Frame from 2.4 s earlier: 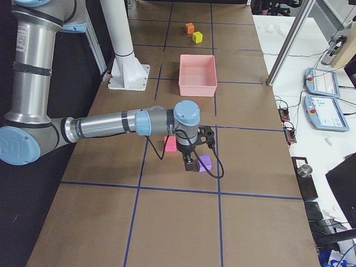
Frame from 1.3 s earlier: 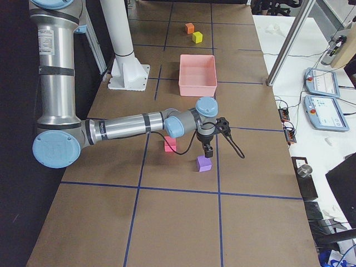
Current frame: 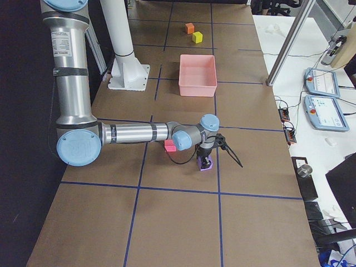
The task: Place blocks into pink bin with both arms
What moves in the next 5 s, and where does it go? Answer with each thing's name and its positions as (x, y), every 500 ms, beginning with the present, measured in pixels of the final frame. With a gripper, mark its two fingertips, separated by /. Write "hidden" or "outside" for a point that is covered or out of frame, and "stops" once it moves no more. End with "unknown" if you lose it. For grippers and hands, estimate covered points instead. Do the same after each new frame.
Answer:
purple block: (204, 163) (203, 133) (202, 103) (201, 72) (198, 72) (195, 72) stops
robot's left gripper: outside outside outside outside outside/(201, 2) (202, 12)/(198, 16) (200, 20)/(199, 25) (196, 23)/(199, 28) (193, 29)/(197, 34) (195, 33)/(199, 38) (195, 35)/(198, 39)
robot's right gripper: (198, 158)/(203, 167) (208, 141)/(212, 149) (210, 99)/(211, 107) (198, 70)/(198, 76) (191, 60)/(189, 68) (198, 66)/(198, 75) (206, 78)/(210, 88) (208, 83)/(212, 93) stops

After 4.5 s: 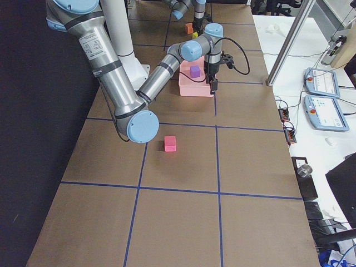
red-pink block: (170, 144) (170, 144) (170, 144) (170, 144) (170, 144) (170, 144) (170, 144) (170, 144) (173, 135) (175, 125) (180, 109)
yellow block: (197, 37) (198, 37) (198, 40) (199, 51) (199, 63) (201, 71) (204, 77) (206, 83) stops
robot's left gripper: (195, 33)/(199, 38) (195, 35)/(198, 39) (198, 33)/(200, 36) (201, 31)/(204, 34) (198, 45)/(201, 49) (197, 50)/(202, 56) (197, 50)/(202, 56) (195, 51)/(200, 58) (194, 52)/(199, 58) (193, 49)/(196, 55) (196, 36)/(195, 43)
robot's right gripper: (208, 84)/(212, 94) (207, 85)/(211, 95) (200, 99)/(206, 110) (188, 120)/(193, 133) (178, 135)/(183, 149) (178, 133)/(181, 147) (177, 128)/(178, 142) (173, 133)/(174, 146) (170, 140)/(171, 149) (171, 129)/(172, 138) (180, 105)/(181, 114)

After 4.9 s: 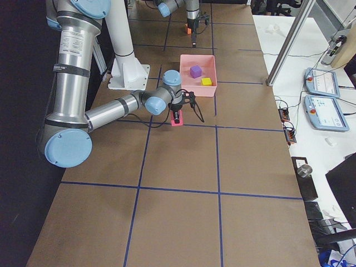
red-pink block: (177, 118) (187, 85) (193, 65) (195, 75) (196, 79) stops
robot's left gripper: (195, 40)/(195, 47) (202, 25)/(198, 31) (203, 13)/(199, 19) (197, 12)/(194, 17) (193, 15)/(193, 19) (189, 21)/(192, 25) (187, 24)/(189, 29) (186, 24)/(188, 29) (186, 24)/(188, 28) (189, 19)/(191, 24) (192, 20)/(193, 25)
robot's right gripper: (177, 113)/(178, 122) (188, 82)/(188, 90) (194, 62)/(193, 69) (195, 57)/(193, 66) (195, 61)/(195, 71) (194, 64)/(194, 74) (194, 66)/(194, 76) stops

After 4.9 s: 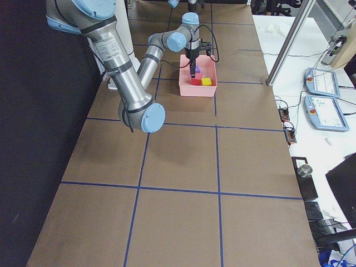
robot's left gripper: (191, 19)/(192, 24) (192, 21)/(193, 27) (189, 24)/(190, 30) (188, 25)/(189, 31) (191, 27)/(191, 31) (202, 30)/(202, 34) (208, 35)/(209, 39) (206, 45)/(209, 51) (202, 41)/(204, 47) (207, 29)/(205, 35) (210, 1)/(207, 6)
robot's right gripper: (193, 68)/(193, 77) (193, 68)/(193, 78) (193, 68)/(193, 78) (193, 68)/(193, 78) (195, 70)/(197, 80) (200, 81)/(204, 91) (203, 100)/(210, 112) (198, 119)/(206, 133) (188, 134)/(196, 150) (171, 152)/(176, 171) (170, 161)/(173, 180)

